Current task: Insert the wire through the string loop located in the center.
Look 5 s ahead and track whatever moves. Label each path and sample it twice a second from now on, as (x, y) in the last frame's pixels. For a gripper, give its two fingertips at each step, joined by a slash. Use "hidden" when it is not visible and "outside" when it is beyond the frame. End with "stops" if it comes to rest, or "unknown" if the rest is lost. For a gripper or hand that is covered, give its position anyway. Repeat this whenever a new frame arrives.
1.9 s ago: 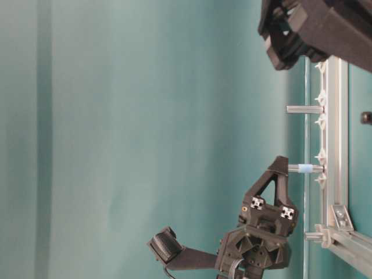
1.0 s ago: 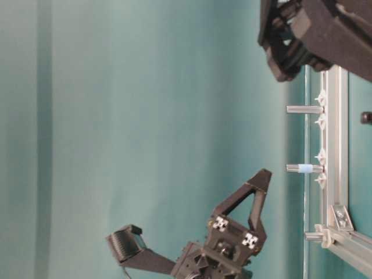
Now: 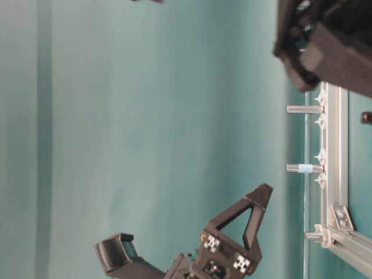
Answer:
left gripper: (270, 185)/(266, 184) (274, 195)/(270, 193) (278, 202)/(274, 200) (284, 205)/(280, 203) (294, 212)/(289, 209) (299, 216)/(294, 213) (293, 221)/(288, 218) (285, 231)/(280, 227) (281, 237)/(276, 233) (283, 238)/(278, 234) (284, 238)/(278, 234)

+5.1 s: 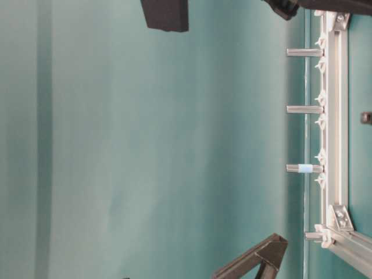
left gripper: (284, 238)/(278, 234) (284, 238)/(278, 234) (284, 238)/(278, 234) (290, 242)/(282, 236) (317, 227)/(305, 220) (345, 213)/(327, 205) (371, 199)/(350, 189) (371, 177)/(371, 161) (371, 189)/(371, 168) (371, 171)/(371, 156) (371, 154)/(371, 147)

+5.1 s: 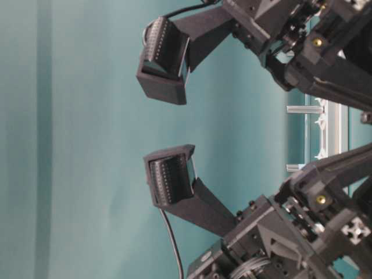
left gripper: (371, 150)/(371, 145) (371, 151)/(371, 146) (371, 162)/(371, 158) (371, 163)/(371, 159) (371, 227)/(371, 223) outside outside outside outside outside outside
right gripper: (371, 115)/(371, 109) (371, 114)/(371, 109) (371, 107)/(371, 92) (371, 105)/(371, 91) (371, 91)/(371, 78) (371, 85)/(371, 73) stops

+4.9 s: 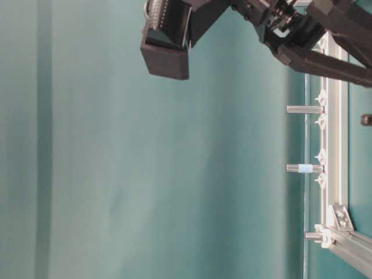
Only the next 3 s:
right gripper: (371, 85)/(371, 73) (371, 86)/(371, 73) (306, 66)/(322, 49) (261, 28)/(281, 14) (243, 2)/(262, 0) outside outside

